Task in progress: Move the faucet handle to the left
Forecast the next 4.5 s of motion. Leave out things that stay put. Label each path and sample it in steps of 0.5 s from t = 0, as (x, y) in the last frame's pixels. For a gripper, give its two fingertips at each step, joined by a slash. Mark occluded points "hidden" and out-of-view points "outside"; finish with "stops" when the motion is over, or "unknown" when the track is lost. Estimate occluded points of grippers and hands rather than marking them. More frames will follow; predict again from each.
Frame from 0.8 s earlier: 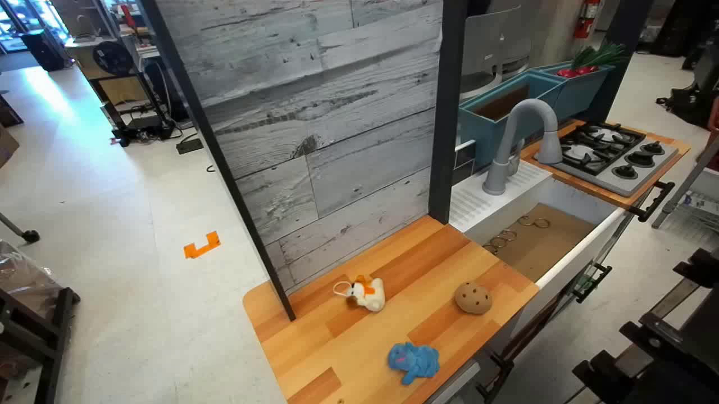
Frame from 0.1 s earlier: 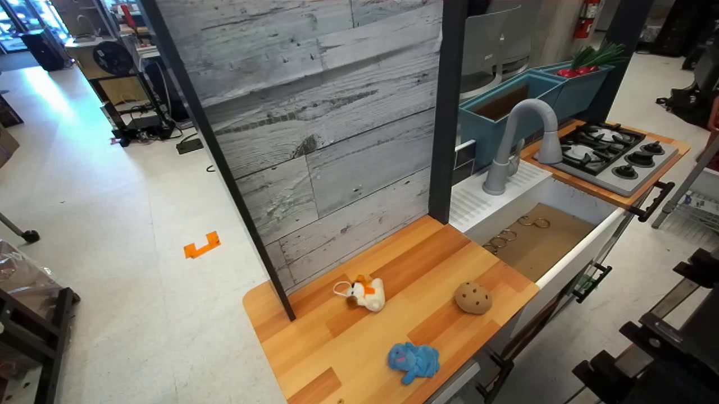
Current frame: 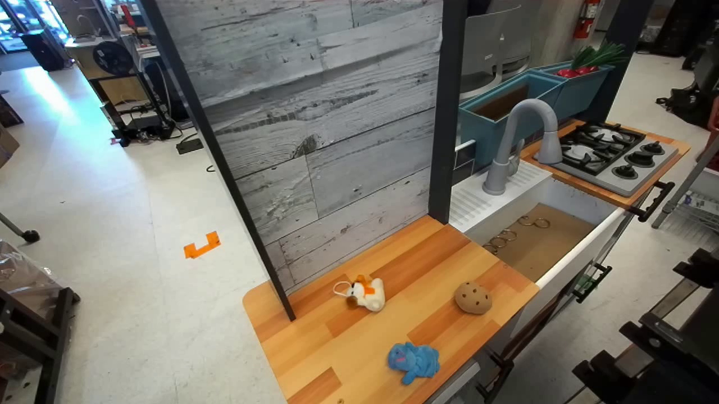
gray toy faucet: (521, 143) (521, 143) (521, 143) (521, 143) (521, 143) (520, 143) (519, 143) (512, 145) hidden (506, 147)
black robot gripper: outside outside (597, 162)/(585, 146) (581, 172)/(574, 162) (552, 179)/(548, 173) (535, 182)/(530, 176) (525, 185)/(521, 180) (507, 198)/(502, 192) (476, 226)/(471, 220) (495, 256)/(491, 250)

